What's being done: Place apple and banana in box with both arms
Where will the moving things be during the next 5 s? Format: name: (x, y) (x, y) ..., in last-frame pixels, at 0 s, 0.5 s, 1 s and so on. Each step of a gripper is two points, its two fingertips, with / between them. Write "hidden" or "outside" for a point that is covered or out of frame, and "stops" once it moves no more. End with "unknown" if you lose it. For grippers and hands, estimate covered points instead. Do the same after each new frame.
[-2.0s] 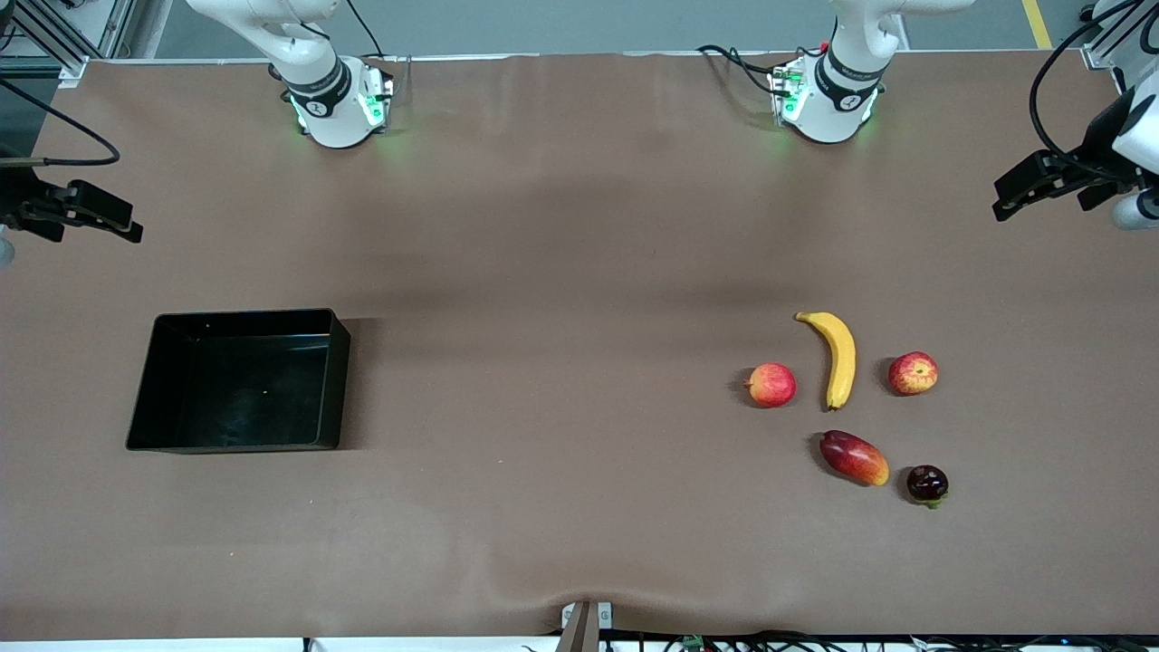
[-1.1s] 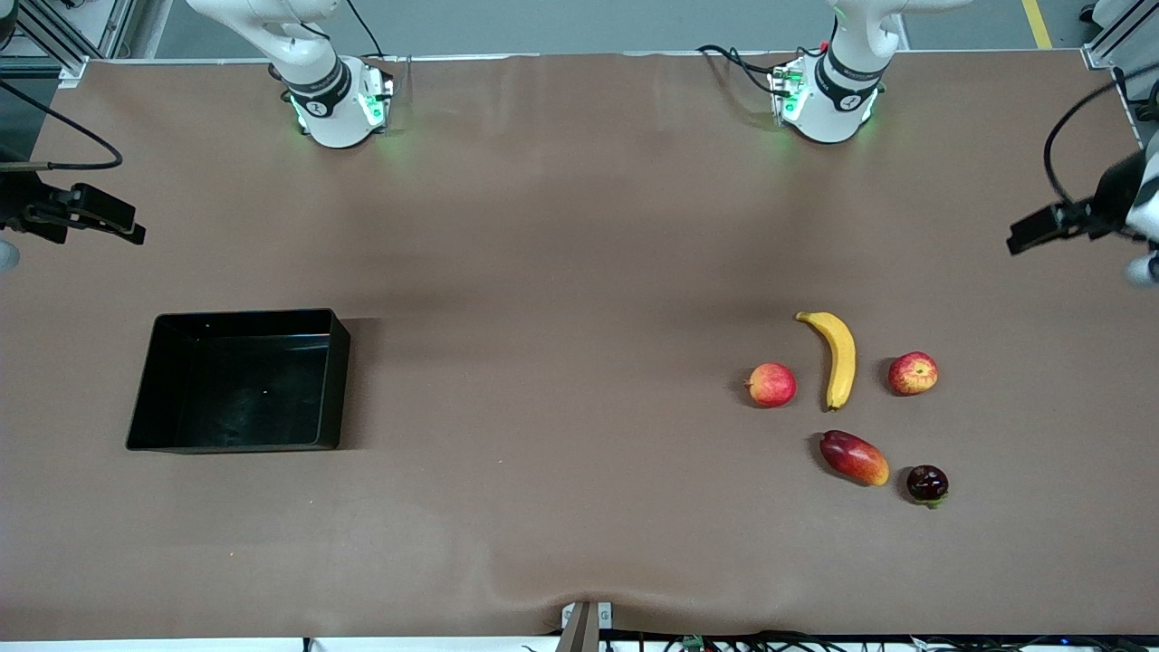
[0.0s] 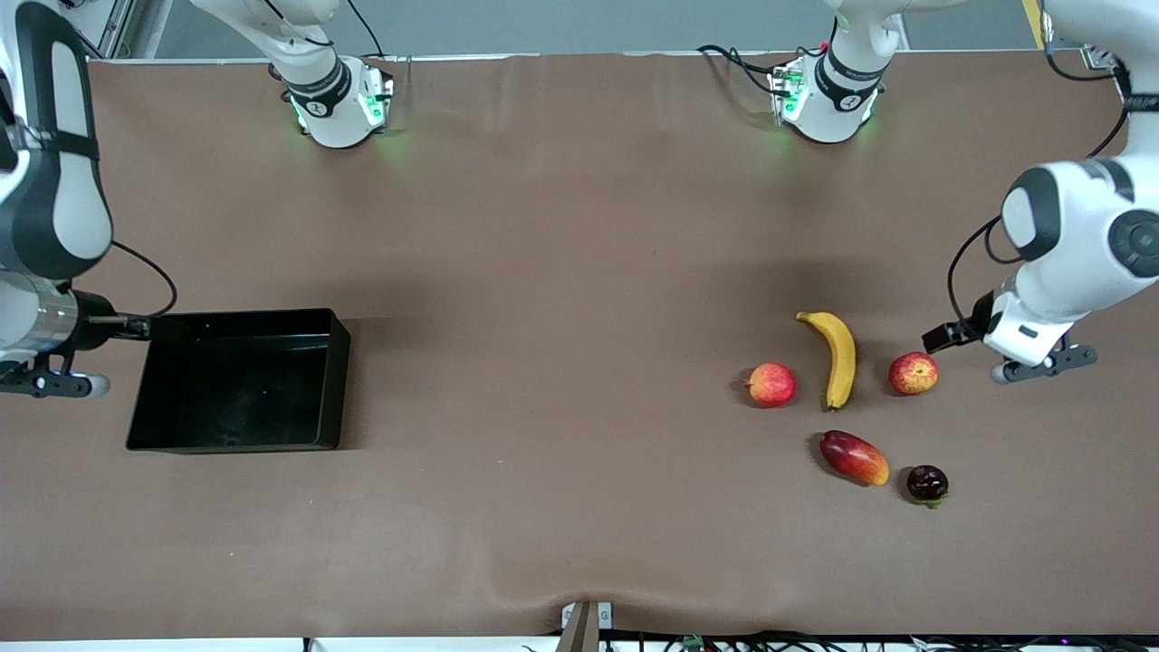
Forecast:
black box: (239, 380) (239, 380) (239, 380) (239, 380) (236, 380) (265, 385) (381, 382) (492, 364) (573, 340) (615, 330) (618, 330)
red-yellow apple: (913, 373) (913, 373) (915, 377) (936, 374) (914, 349) (874, 322) (862, 291) (846, 276) (816, 274) (767, 290) (705, 297)
robot's left gripper: (930, 350)/(981, 337) (897, 375)/(943, 364) (897, 381)/(932, 373) (916, 381)/(956, 373) (899, 350)/(942, 337) (844, 333)/(885, 316) (849, 291)/(894, 273) (820, 276)/(865, 261) (805, 273)/(850, 258) (749, 296)/(790, 281) (685, 301)/(721, 283)
robot's right gripper: (128, 330)/(185, 334) (129, 357)/(180, 357) (128, 375)/(176, 374) (142, 380)/(179, 378) (163, 382)/(165, 382) (172, 400)/(174, 400) (291, 398)/(292, 398) (439, 360)/(441, 360) (508, 333)/(509, 333) (533, 321)/(536, 321) (514, 328)/(549, 331)

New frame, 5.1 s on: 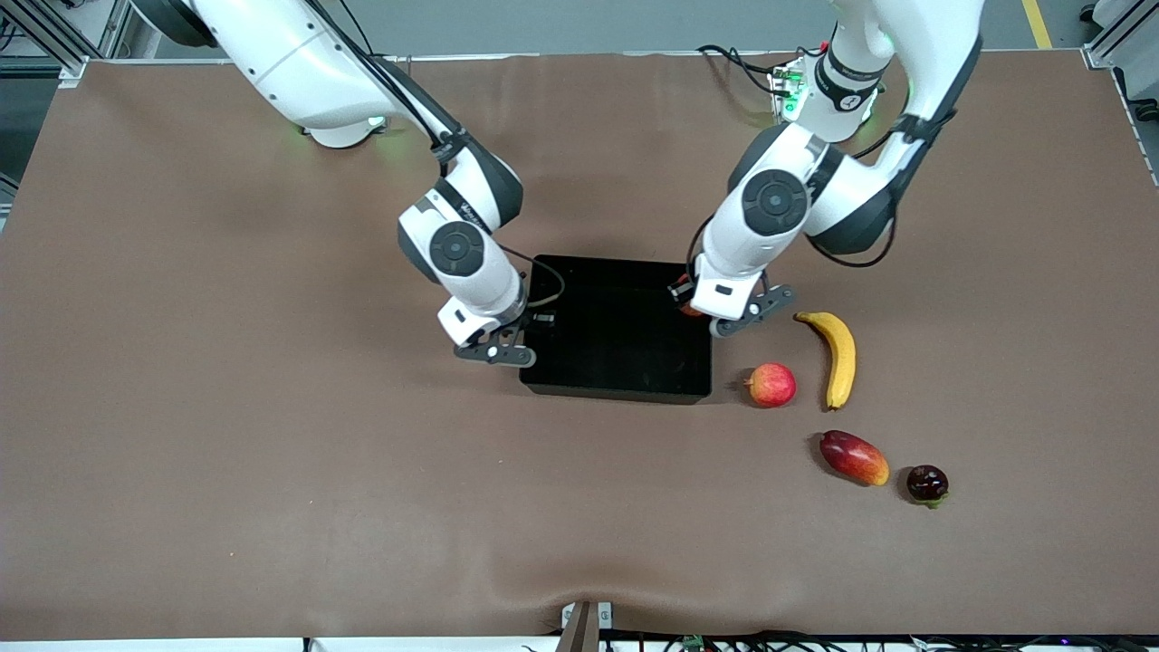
red-yellow apple: (695, 297) hidden (663, 324) stops
robot's left gripper: (678, 302)/(712, 283) (662, 319)/(693, 298) (649, 327)/(679, 308) (647, 351)/(685, 325) (734, 358)/(784, 327) (880, 312)/(946, 284) (950, 246)/(1027, 229) (985, 201)/(1060, 186) (986, 191)/(1060, 176) (936, 275)/(1001, 262) (868, 335)/(920, 325)
robot's right gripper: (508, 332)/(549, 336) (419, 360)/(469, 369) (314, 361)/(370, 365) (220, 337)/(283, 335) (145, 318)/(215, 316) (83, 265)/(153, 262) (52, 221)/(125, 223) (47, 236)/(122, 238) (52, 241)/(126, 243) stops

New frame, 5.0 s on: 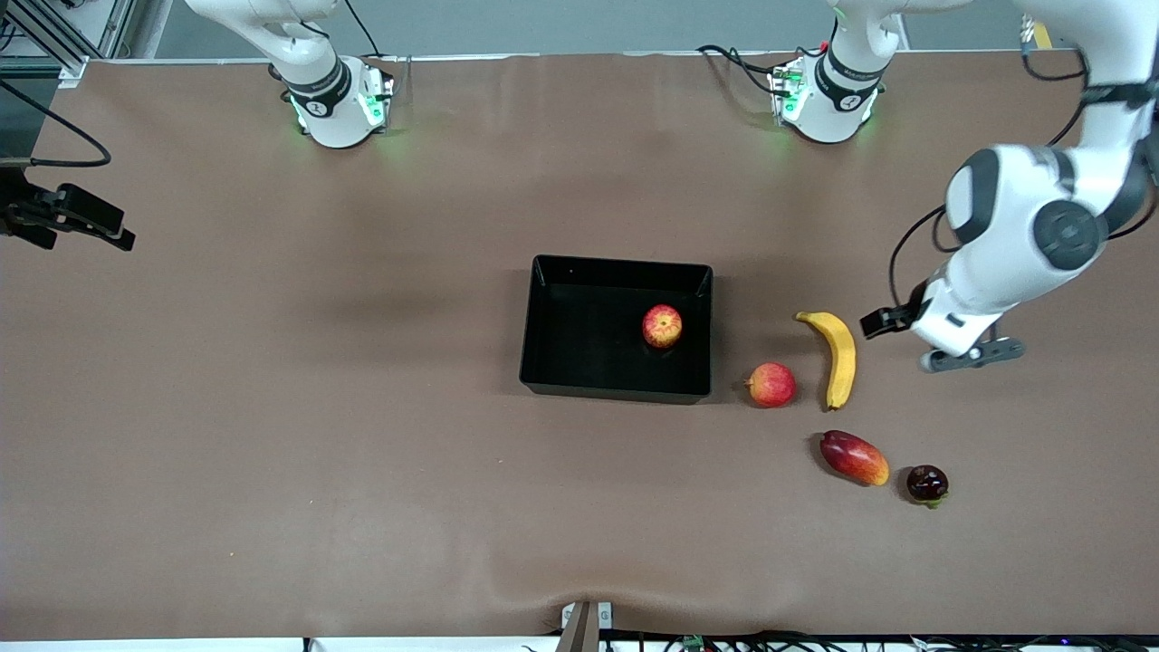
yellow banana: (837, 353) (837, 353) (840, 351) (846, 312) (749, 301) (633, 317) (593, 318) (583, 328) stops
robot's left gripper: (867, 335)/(919, 326) (830, 343)/(871, 336) (835, 343)/(854, 340) (851, 301)/(874, 298) (735, 289)/(758, 280) (625, 302)/(644, 292) (588, 301)/(606, 293) (578, 316)/(597, 309) (596, 361)/(640, 341) (766, 369)/(822, 338) (906, 327)/(976, 309)

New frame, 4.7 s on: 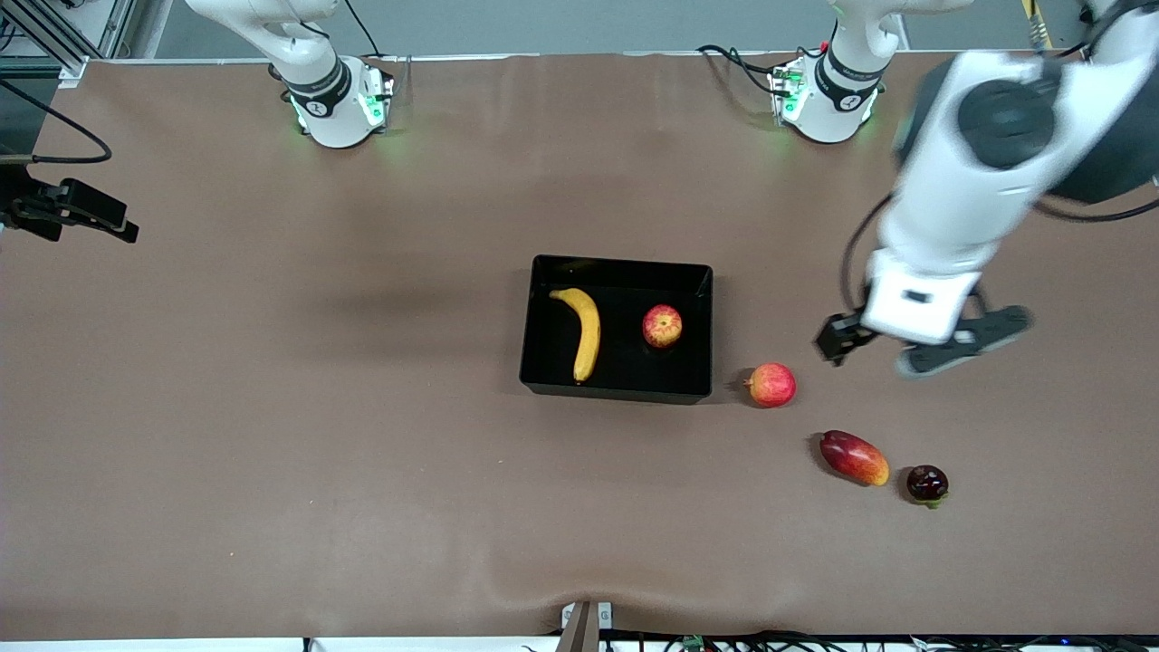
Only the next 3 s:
robot's left gripper: (834, 360)/(897, 333) (950, 285)/(1023, 270) (1011, 222)/(1087, 212) (1009, 198)/(1085, 190) (1002, 200)/(1078, 192) stops

